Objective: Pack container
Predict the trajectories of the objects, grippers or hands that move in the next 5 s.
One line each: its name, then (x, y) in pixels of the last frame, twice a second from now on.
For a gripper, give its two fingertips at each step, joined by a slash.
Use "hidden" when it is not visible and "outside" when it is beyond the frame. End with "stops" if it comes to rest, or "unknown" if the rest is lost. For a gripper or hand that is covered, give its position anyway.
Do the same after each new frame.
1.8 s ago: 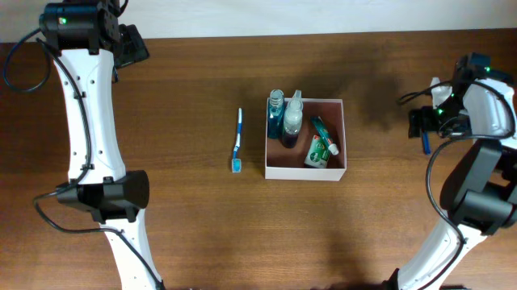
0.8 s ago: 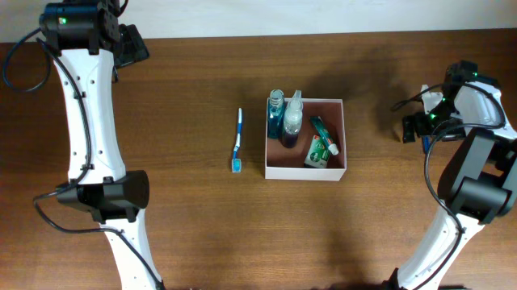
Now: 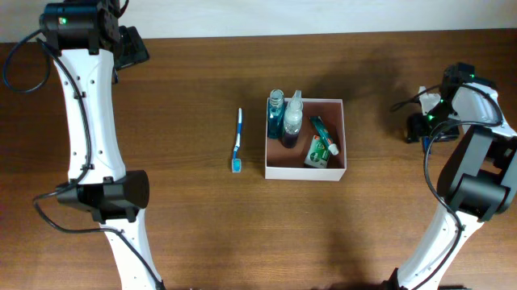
blue razor: (424, 135) (424, 135) (425, 131) (421, 121) (390, 93) (327, 104) (313, 126) (305, 139) stops
robot's left gripper: (87, 72)/(131, 57) (87, 74)/(131, 59) (87, 74)/(131, 59) (87, 74)/(131, 59) (87, 74)/(131, 59) (87, 75)/(131, 60) (87, 76)/(131, 60) (99, 71)/(131, 59) (151, 80)/(190, 72) (197, 101)/(234, 102) (210, 114)/(246, 116)
robot's right gripper: (409, 142)/(431, 141) (416, 140)/(424, 140) (420, 140)/(421, 140) (424, 129)/(425, 129) (381, 96)/(381, 96) (329, 106)/(332, 106) (315, 103)/(344, 101) (407, 89)/(442, 106) (452, 88)/(485, 110) (468, 96)/(506, 115) (499, 93)/outside

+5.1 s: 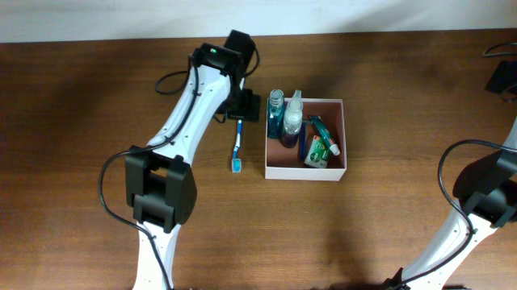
blue and white toothbrush: (238, 141) (238, 141) (238, 141) (238, 141) (238, 141) (233, 140) (229, 134) (237, 107) (253, 68) (295, 84) (317, 119)
robot's left gripper: (214, 116)/(249, 119) (217, 127)/(251, 130) (219, 133)/(252, 135) (221, 133)/(252, 134) (224, 139)/(252, 140) (232, 138)/(237, 138) (227, 135)/(229, 135) (225, 87)/(227, 87) (250, 42)/(253, 42) (307, 75)/(309, 77) (334, 110)/(337, 112)

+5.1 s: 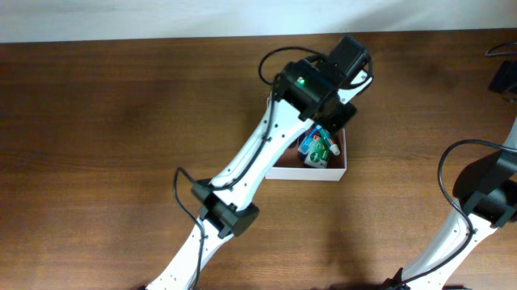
blue and white toothbrush: (320, 126) (310, 143) (305, 141) stops
robot's left gripper: (332, 116)/(334, 118) (327, 120)/(331, 123) (306, 104)/(336, 128) (249, 38)/(295, 61) (236, 49)/(282, 72) (234, 52)/(280, 75) (222, 24)/(269, 47) (147, 39)/(196, 55) (133, 105)/(182, 118) (109, 163)/(157, 158) (106, 181)/(152, 172)

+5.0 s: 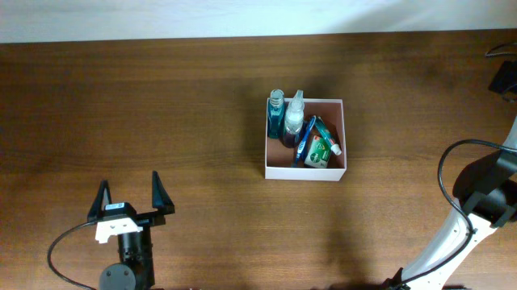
robot's left gripper: (106, 181)/(152, 172) (117, 190)/(160, 182) (127, 186)/(170, 183) stops
robot's right gripper: (508, 91)/outside (508, 91)/outside (508, 91)/outside (508, 91)/outside (508, 91)/outside (511, 92)/outside outside (453, 60)/(515, 72) (397, 144)/(457, 134) (373, 172)/(426, 161) (362, 174)/(408, 165)

